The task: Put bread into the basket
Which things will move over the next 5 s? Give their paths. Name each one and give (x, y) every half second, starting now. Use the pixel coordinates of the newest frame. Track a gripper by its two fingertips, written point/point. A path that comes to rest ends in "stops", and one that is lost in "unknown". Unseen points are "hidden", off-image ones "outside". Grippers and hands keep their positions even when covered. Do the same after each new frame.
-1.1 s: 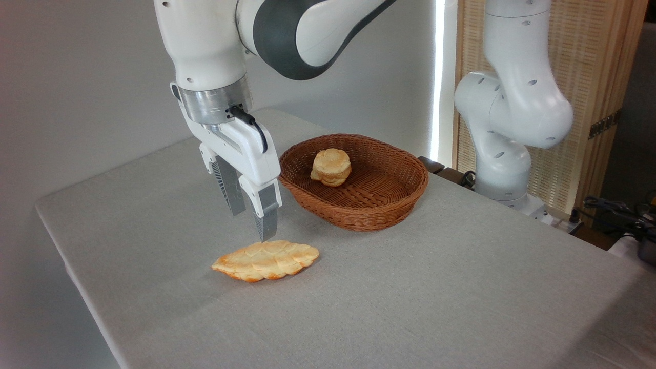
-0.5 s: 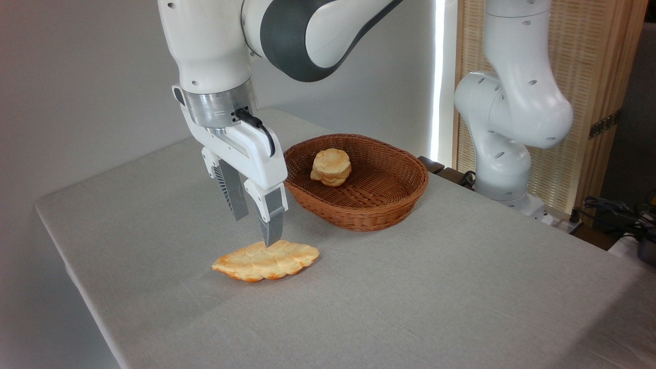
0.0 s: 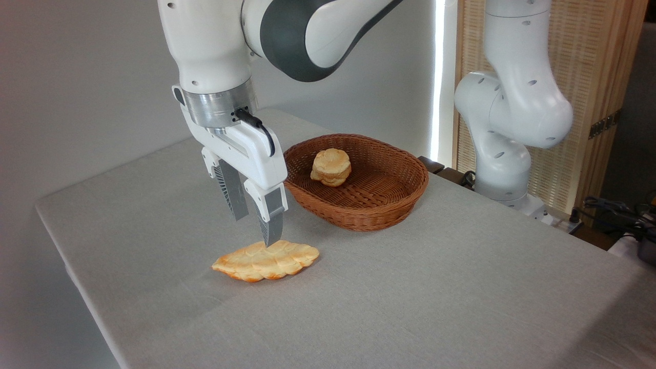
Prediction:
white gripper with gray fingers: (270, 245)/(242, 217) (270, 245)/(242, 217) (270, 245)/(242, 217) (270, 245)/(242, 217) (270, 245)/(242, 217) (269, 245)/(242, 217) (270, 253)/(250, 221) (272, 266)/(262, 232) (267, 274)/(266, 238) stops

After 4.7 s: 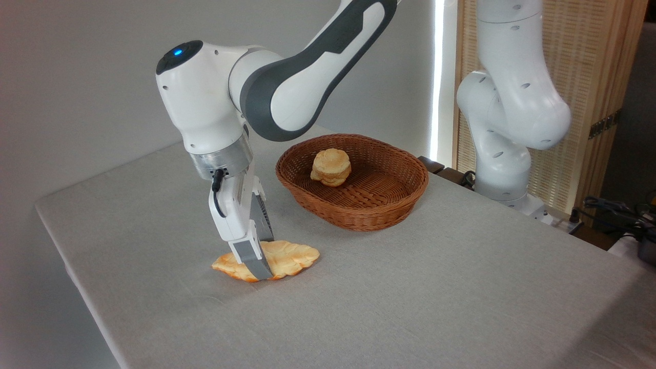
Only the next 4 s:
long golden bread: (266, 261) (265, 261) (261, 257) (260, 229) (281, 183) (319, 158) (346, 178) (351, 187) (352, 188)
white gripper with gray fingers: (265, 279)/(268, 242) (264, 276)/(266, 242) (261, 268)/(261, 242) (263, 234)/(260, 217) (289, 187)/(278, 171) (327, 161)/(310, 149) (348, 155)/(326, 141) (337, 161)/(312, 145) (303, 195)/(274, 173)

